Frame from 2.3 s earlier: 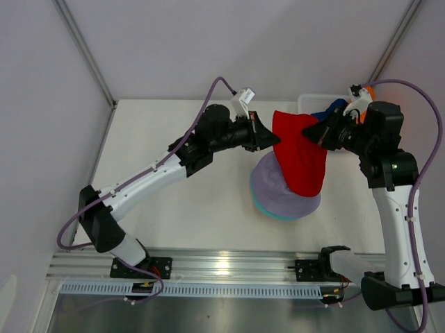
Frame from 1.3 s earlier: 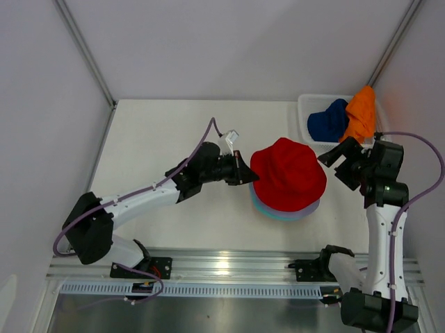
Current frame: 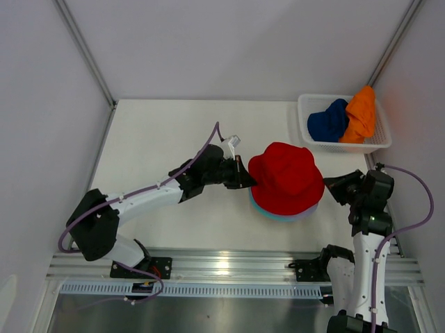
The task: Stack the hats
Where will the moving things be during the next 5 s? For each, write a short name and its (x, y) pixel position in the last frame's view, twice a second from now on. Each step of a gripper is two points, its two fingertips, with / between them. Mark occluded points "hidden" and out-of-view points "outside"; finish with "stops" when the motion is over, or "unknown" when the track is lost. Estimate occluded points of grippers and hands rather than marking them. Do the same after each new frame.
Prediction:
red bucket hat: (286, 180) (286, 184) (284, 183) (283, 176) (280, 171) (281, 171) (284, 173) stops
robot's left gripper: (256, 182)/(256, 182) (256, 184)/(256, 184) (247, 188)/(251, 188) (237, 151)/(245, 150) (240, 159)/(250, 154) (246, 168)/(254, 163) (252, 173)/(252, 173) (248, 179)/(253, 177) (210, 136)/(229, 135) (193, 134)/(213, 132) (194, 132)/(214, 130)
robot's right gripper: (325, 180)/(325, 180) (319, 190)/(319, 190) (317, 185)/(317, 185) (313, 164)/(313, 164) (306, 153)/(306, 153) (306, 153)/(306, 153) (308, 153)/(308, 153) (310, 154)/(312, 155) (357, 85)/(378, 97) (351, 105)/(370, 114) (362, 103)/(362, 103)

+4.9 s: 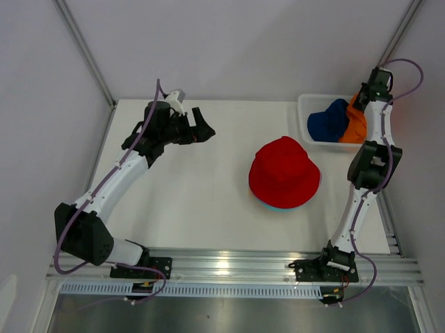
orange bucket hat: (358, 119) (355, 54) (307, 86) (283, 109) (284, 114) (304, 130) (315, 149) (286, 156) (277, 158) (279, 161) (285, 165)
robot's left gripper: (194, 134)/(214, 132) (200, 121)/(218, 121) (214, 110)/(228, 117) (247, 109)/(257, 116) (260, 108)/(266, 110) (286, 123)/(286, 123) (289, 145)/(289, 145) (258, 150)/(258, 150) (249, 154)/(249, 154) (250, 163)/(250, 163) (258, 169)/(258, 169)
robot's right gripper: (361, 107)/(361, 107) (365, 36)/(365, 36) (326, 43)/(326, 43) (296, 83)/(296, 83) (291, 93)/(291, 93) (316, 95)/(316, 95) (318, 120)/(318, 120) (297, 129)/(297, 129) (285, 127)/(286, 127) (310, 111)/(332, 120) (315, 155)/(323, 170)

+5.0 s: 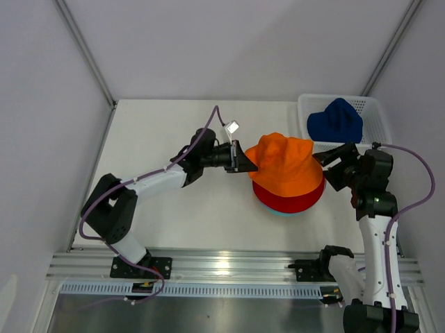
red bucket hat: (288, 179) (288, 180) (289, 184) (292, 190) (292, 190) (291, 183) (289, 177) (288, 176) (287, 176) (288, 176) (279, 167)
orange bucket hat: (285, 165) (285, 166) (289, 169) (291, 181) (291, 185) (292, 179) (290, 173) (288, 173) (287, 173) (287, 173) (279, 163)
robot's left gripper: (258, 169)/(258, 169) (258, 169)/(258, 169) (261, 170)/(261, 170) (263, 185)/(263, 185) (263, 192)/(263, 193) (236, 176)/(247, 181) (245, 161)/(255, 161) (261, 171)/(261, 171) (254, 175)/(254, 175) (257, 190)/(259, 190) (226, 172)/(239, 175)
robot's right gripper: (315, 155)/(323, 170) (317, 170)/(318, 172) (327, 168)/(327, 168) (337, 183)/(337, 183) (328, 188)/(328, 188) (323, 173)/(323, 173) (314, 153)/(314, 153) (316, 153)/(316, 153) (313, 155)/(313, 155) (311, 154)/(311, 154) (294, 140)/(294, 140)

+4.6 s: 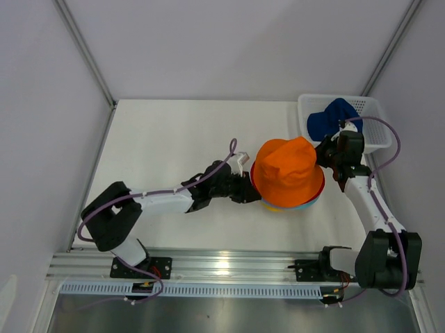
red bucket hat: (288, 176) (278, 166) (276, 164) (277, 164) (277, 164) (278, 165) (278, 167) (279, 170) (279, 173) stops
orange bucket hat: (287, 173) (277, 161) (276, 160) (277, 160) (277, 160) (277, 160) (277, 162) (277, 164) (277, 169) stops
robot's left gripper: (258, 195)/(260, 196) (220, 163)/(234, 165) (230, 146)/(243, 145) (244, 141)/(253, 140) (250, 144)/(258, 142) (255, 144)/(255, 144) (254, 156)/(254, 156) (251, 163)/(251, 163) (240, 187)/(248, 185) (231, 188)/(242, 187) (198, 149)/(219, 150)
robot's right gripper: (310, 153)/(310, 153) (292, 138)/(292, 138) (270, 121)/(276, 121) (320, 116)/(331, 122) (307, 150)/(318, 161) (305, 155)/(311, 161) (304, 162)/(304, 162) (304, 158)/(304, 158) (307, 165)/(307, 165) (316, 157)/(324, 163) (348, 91)/(367, 103)

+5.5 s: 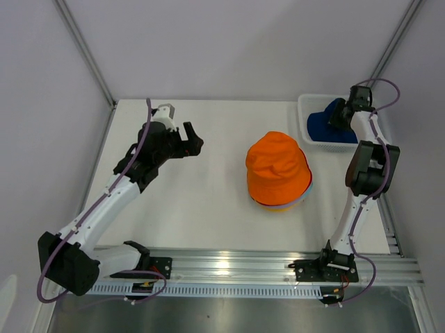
dark blue bucket hat: (335, 123) (342, 82) (319, 94) (269, 151) (273, 157) (273, 160) stops
robot's left gripper: (179, 143)/(202, 141) (182, 140)/(203, 139) (181, 136)/(202, 135) (173, 145)/(194, 145) (181, 150)/(200, 149) (203, 149)/(218, 145) (229, 156)/(239, 145) (236, 156)/(241, 146) (241, 157)/(243, 154) (242, 158)/(242, 158) (244, 162)/(244, 162)
robot's right gripper: (331, 124)/(340, 128) (351, 90)/(351, 90) (325, 64)/(325, 64) (276, 135)/(276, 135) (283, 148)/(283, 148) (287, 138)/(313, 139) (313, 154)/(329, 171) (308, 156)/(316, 169) (309, 162)/(312, 165) (313, 162)/(318, 169) (310, 163)/(314, 171)

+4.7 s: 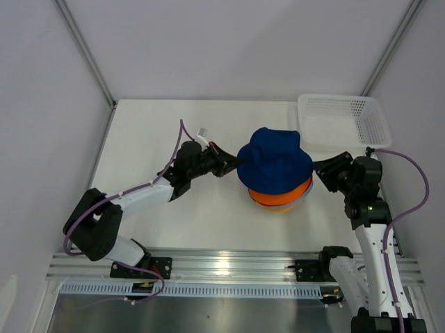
red bucket hat: (279, 173) (279, 173) (279, 173) (279, 173) hidden hidden (282, 176) (275, 166) (272, 165) stops
orange bucket hat: (277, 169) (278, 170) (279, 171) (280, 174) (282, 178) (284, 179) (282, 174) (275, 165) (272, 164) stops
dark blue bucket hat: (275, 162) (275, 162) (275, 163) (275, 166) (278, 173) (281, 174) (281, 170) (276, 160) (273, 160) stops
robot's left gripper: (244, 161)/(244, 161) (245, 163)/(245, 163) (245, 167)/(245, 167) (245, 174)/(245, 174) (250, 180)/(250, 180) (253, 188)/(255, 187) (224, 173)/(233, 172) (230, 153)/(244, 151) (238, 145)/(248, 143) (244, 146)/(244, 146) (245, 151)/(245, 151)
robot's right gripper: (313, 163)/(318, 170) (310, 167)/(310, 168) (313, 161)/(313, 161) (314, 166)/(314, 166) (312, 176)/(312, 176) (313, 174)/(313, 174) (310, 158)/(310, 158) (290, 135)/(291, 135) (295, 129)/(304, 133) (307, 146)/(316, 154) (300, 154)/(306, 161)

